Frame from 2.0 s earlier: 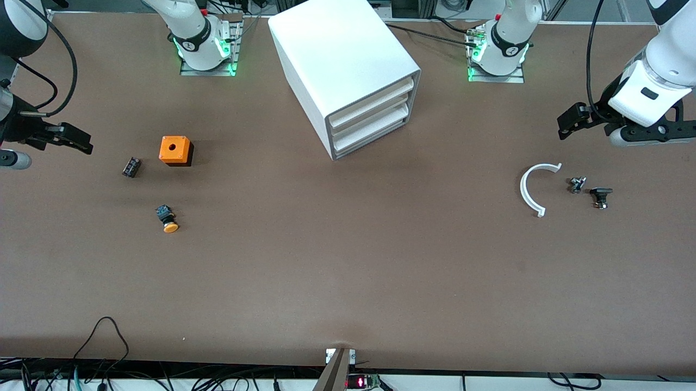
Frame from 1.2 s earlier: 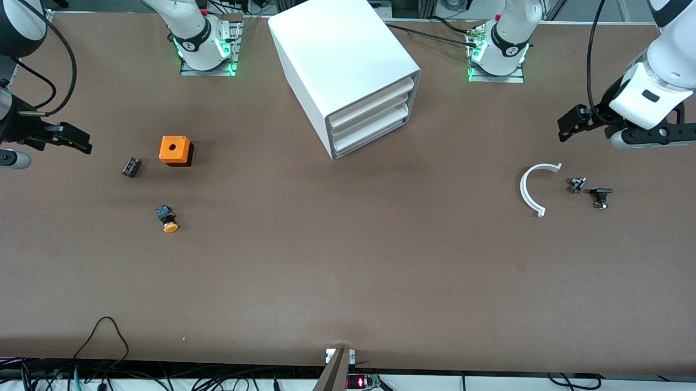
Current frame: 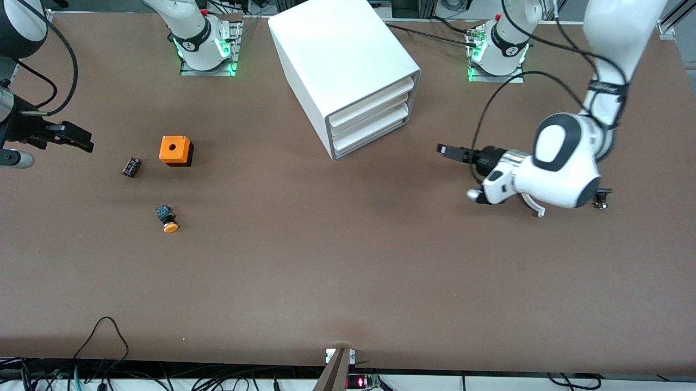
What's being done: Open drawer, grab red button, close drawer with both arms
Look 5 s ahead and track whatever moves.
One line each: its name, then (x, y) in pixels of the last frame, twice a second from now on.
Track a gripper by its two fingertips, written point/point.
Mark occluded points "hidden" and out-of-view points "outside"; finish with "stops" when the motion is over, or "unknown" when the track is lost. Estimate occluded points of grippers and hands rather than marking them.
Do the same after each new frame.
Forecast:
white drawer: (351, 86) (351, 86) (351, 86) (351, 86) (373, 114) (389, 136) stops
red push button: hidden hidden hidden hidden (370, 129) (386, 151) stops
robot's left gripper: (439, 147)/(459, 150) (389, 116)/(405, 124) (377, 106)/(393, 116) (376, 105)/(384, 110) (406, 141)/(410, 144) (423, 163)/(430, 167) (513, 171)/(540, 185) (569, 130)/(613, 136) (564, 135)/(606, 137) stops
robot's right gripper: (47, 145)/(90, 148) (47, 145)/(89, 148) (47, 145)/(90, 148) (47, 145)/(90, 148) (48, 146)/(90, 149) (83, 162)/(120, 160) (195, 194)/(231, 180) (317, 194)/(342, 166) (369, 164)/(380, 134) (370, 167)/(374, 137) (378, 161)/(379, 133)

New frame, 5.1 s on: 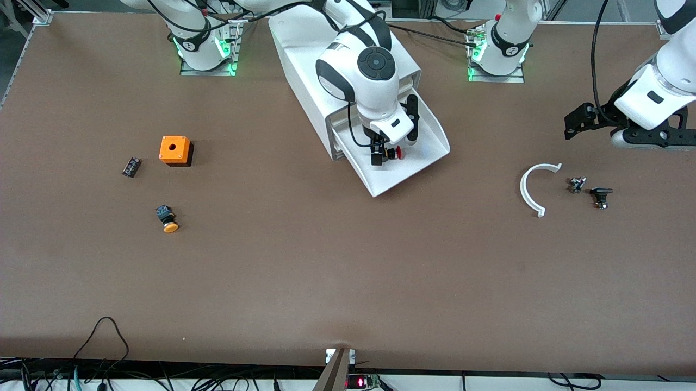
white drawer: (389, 139) (389, 139) (389, 139) (389, 139) (389, 139) (389, 139) (373, 116) (356, 93) (352, 87) stops
red push button: (387, 154) (386, 156) (385, 158) (340, 178) (248, 218) (212, 228) (205, 222) (203, 218) stops
robot's left gripper: (568, 136)/(610, 137) (567, 136)/(610, 137) (567, 136)/(610, 138) (546, 155)/(584, 158) (485, 192)/(517, 190) (430, 194)/(458, 188) (399, 161)/(427, 157) (378, 133)/(405, 131) (379, 129)/(406, 127) (419, 166)/(445, 159) (503, 159)/(536, 151)
robot's right gripper: (377, 162)/(379, 134) (379, 164)/(379, 148) (379, 165)/(380, 155) (345, 181)/(351, 170) (225, 231)/(237, 223) (204, 223)/(215, 221) (200, 218)/(210, 217) (199, 213)/(209, 212) (181, 211)/(206, 211) (149, 204)/(184, 204) (116, 176)/(156, 176)

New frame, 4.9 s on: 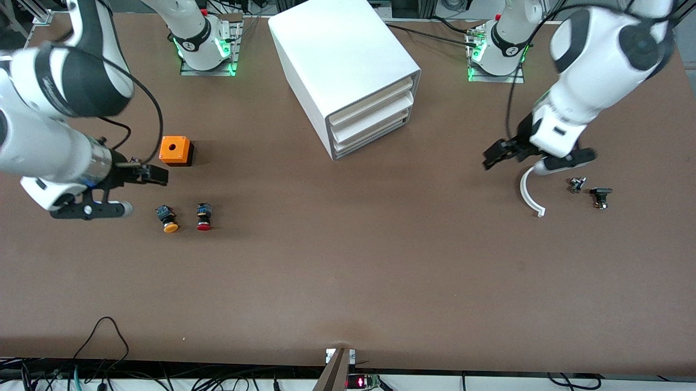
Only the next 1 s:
robot's left gripper: (489, 165)/(519, 158) (551, 130)/(591, 118) (557, 135)/(596, 123)
robot's right gripper: (123, 181)/(162, 181) (51, 159)/(93, 165) (44, 150)/(85, 156)

